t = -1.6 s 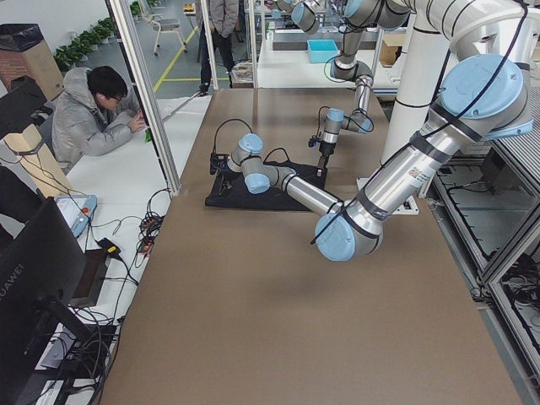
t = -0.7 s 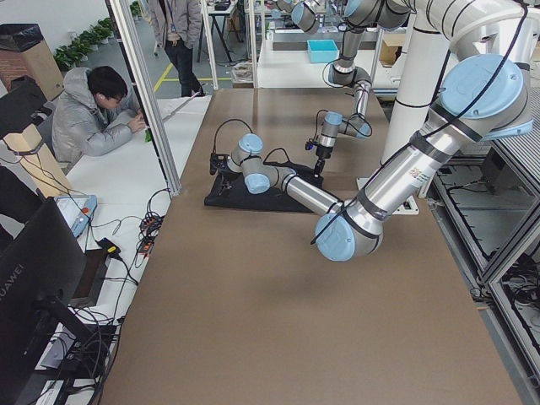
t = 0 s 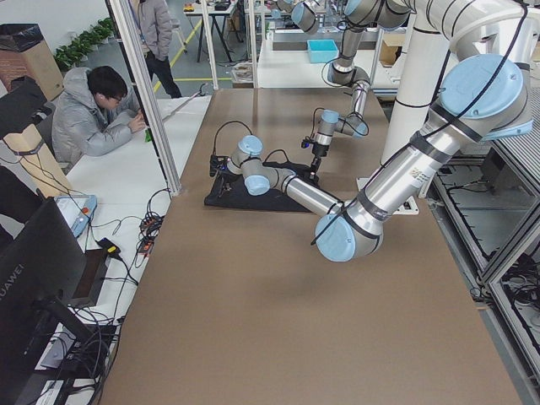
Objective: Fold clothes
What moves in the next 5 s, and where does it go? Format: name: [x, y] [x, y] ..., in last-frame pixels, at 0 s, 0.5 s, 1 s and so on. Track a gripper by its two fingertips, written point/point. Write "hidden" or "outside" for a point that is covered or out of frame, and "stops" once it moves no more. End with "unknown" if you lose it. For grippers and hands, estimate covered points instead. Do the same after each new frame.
left gripper: [219, 197]/[221, 193] [219, 197]/[221, 193] [219, 197]/[221, 193] [219, 197]/[221, 193] [219, 197]/[221, 193] [219, 197]/[221, 193] [238, 195]/[239, 191] [256, 193]/[257, 189] [284, 198]/[285, 194] [318, 208]/[318, 203] [325, 214]/[324, 210]
right gripper: [310, 178]/[313, 179] [309, 172]/[311, 172] [307, 166]/[309, 166] [306, 169]/[309, 168] [306, 173]/[310, 172] [306, 174]/[309, 173] [306, 171]/[308, 171] stops

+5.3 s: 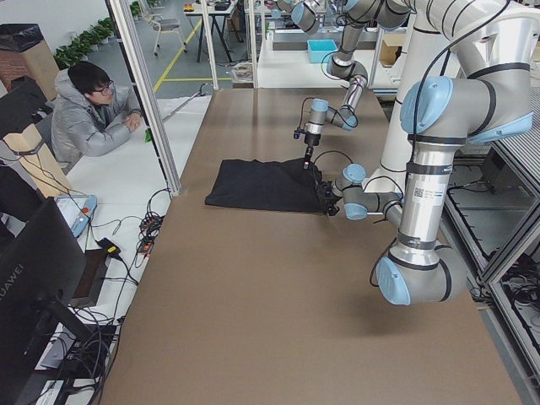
black garment: [266, 186] [266, 185] [267, 184] [275, 180] [282, 177] [276, 177] [270, 177] [266, 178] [263, 180] stops
left gripper: [327, 216]/[327, 213] [327, 209]/[327, 206] [328, 202]/[327, 199] [330, 195]/[329, 192] [329, 188]/[329, 186] [312, 183]/[312, 180] [295, 177]/[295, 175] [279, 178]/[279, 176] [264, 181]/[264, 179] [258, 184]/[258, 182] [249, 188]/[250, 185]
right gripper: [305, 168]/[306, 168] [305, 168]/[306, 168] [305, 167]/[307, 167] [312, 157]/[314, 157] [316, 149]/[317, 149] [302, 148]/[304, 148] [289, 147]/[291, 147] [277, 150]/[279, 150] [266, 154]/[268, 154] [261, 156]/[263, 156] [265, 158]/[267, 158]

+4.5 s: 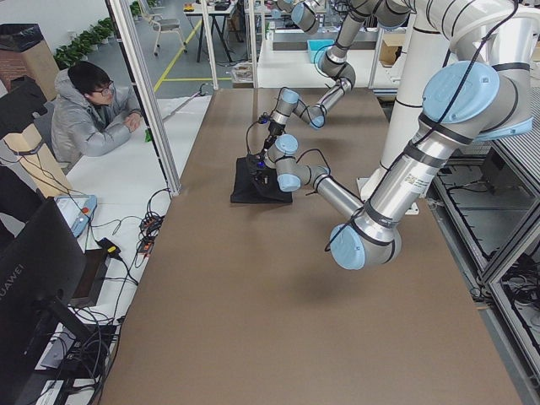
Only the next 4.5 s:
left gripper: [257, 185]/[257, 182] [249, 188]/[249, 185] [240, 191]/[241, 188] [232, 195]/[234, 191] [231, 200]/[233, 196] [231, 205]/[232, 200] [230, 208]/[232, 202] [221, 212]/[222, 207] [205, 249]/[207, 243] [196, 284]/[199, 278]
right gripper: [261, 156]/[262, 156] [266, 158]/[268, 158] [271, 161]/[273, 161] [274, 163]/[276, 163] [262, 163]/[264, 162] [250, 163]/[252, 161] [239, 161]/[242, 158] [228, 146]/[230, 144] [231, 121]/[234, 119] [240, 105]/[244, 103]

